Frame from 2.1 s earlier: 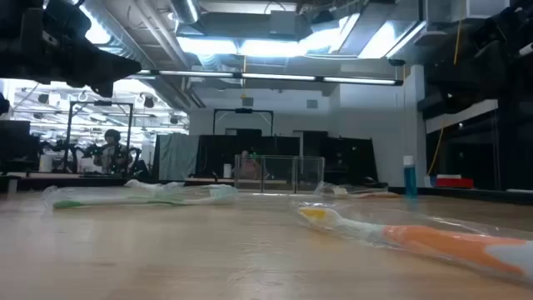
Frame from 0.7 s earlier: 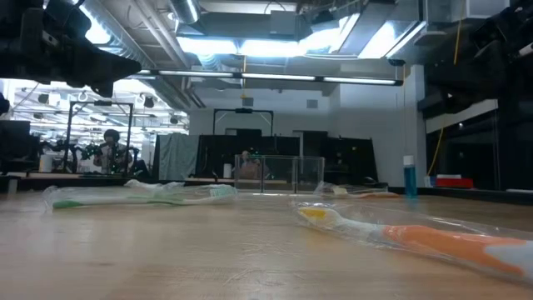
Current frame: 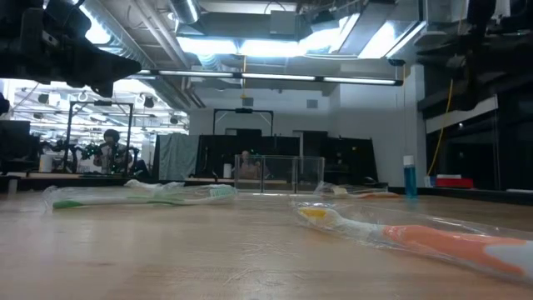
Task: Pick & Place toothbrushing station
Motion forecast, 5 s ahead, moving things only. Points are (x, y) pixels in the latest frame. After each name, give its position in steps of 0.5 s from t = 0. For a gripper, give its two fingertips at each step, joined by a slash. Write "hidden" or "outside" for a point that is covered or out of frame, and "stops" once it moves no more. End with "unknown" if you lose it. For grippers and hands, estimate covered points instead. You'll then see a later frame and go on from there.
robot's left gripper: (140, 69)/(140, 68) (143, 61)/(143, 60) outside outside outside (107, 12)/(107, 12) outside (108, 46)/(108, 45) outside outside outside
robot's right gripper: (418, 54)/(418, 61) (416, 44)/(415, 51) outside outside outside outside outside outside outside outside outside

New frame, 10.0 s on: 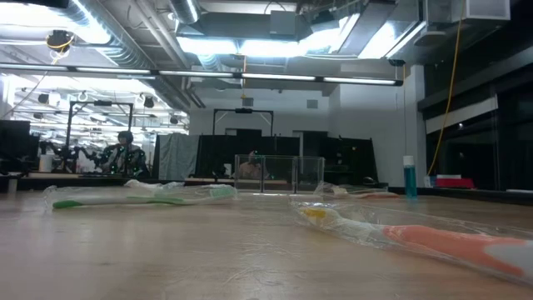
blue mouthwash bottle with white cap: hidden hidden (57, 103) (248, 95) (268, 102) (264, 109) (271, 114) (274, 127) (276, 139) (275, 146) (273, 151)
robot's left gripper: outside outside (86, 52)/(71, 41) (257, 75)/(259, 76) (263, 90)/(264, 89) (260, 93)/(260, 92) (273, 95)/(273, 94) (275, 106)/(274, 105) (277, 124)/(277, 124) (275, 132)/(275, 132) (274, 132)/(274, 132)

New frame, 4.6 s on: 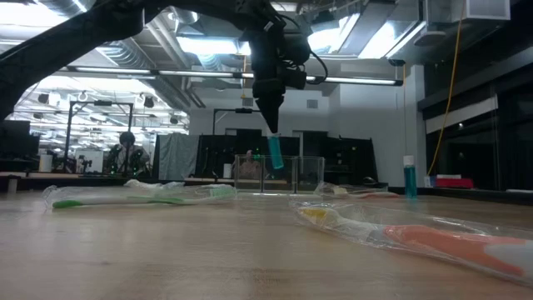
blue mouthwash bottle with white cap: (274, 148) (273, 152) (273, 157) (272, 161) (271, 165) (269, 166) stops
robot's left gripper: (274, 132)/(274, 132) (274, 132)/(274, 132) (273, 138)/(273, 138) (275, 147)/(275, 147) (272, 148)/(272, 148) (271, 148)/(271, 148) (270, 151)/(269, 151) (270, 151)/(269, 151) (270, 151)/(269, 151) (275, 147)/(275, 147) (278, 144)/(278, 145)

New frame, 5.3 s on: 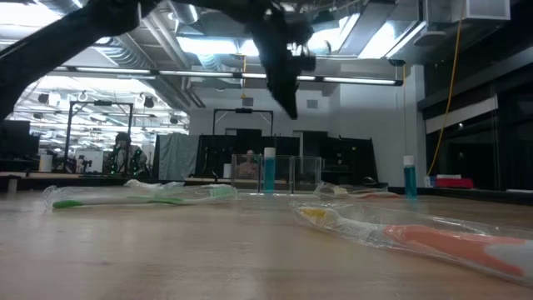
robot's left gripper: (295, 115)/(296, 116) (260, 69)/(262, 62) (244, 37)/(248, 27) (234, 38)/(239, 31) (234, 34)/(238, 27) (233, 31)/(238, 24) (233, 31)/(238, 24) (237, 26)/(242, 18) stops
robot's right gripper: outside outside outside (442, 27)/(443, 30) (403, 102)/(406, 103) (396, 128)/(398, 129) (409, 147)/(411, 147) (408, 146)/(415, 146) (403, 146)/(411, 147) (407, 155)/(416, 156) (403, 159)/(413, 160)

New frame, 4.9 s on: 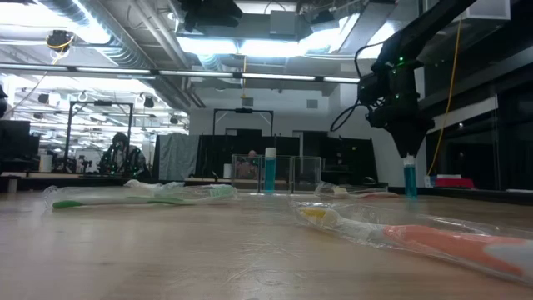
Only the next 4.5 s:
robot's right gripper: (403, 158)/(412, 159) (405, 159)/(414, 160) (404, 159)/(411, 160) (412, 168)/(420, 169) (413, 168)/(420, 169) (406, 160)/(414, 162) (402, 161)/(410, 163) (404, 161)/(411, 163) (406, 162)/(413, 163) (409, 161)/(414, 162)

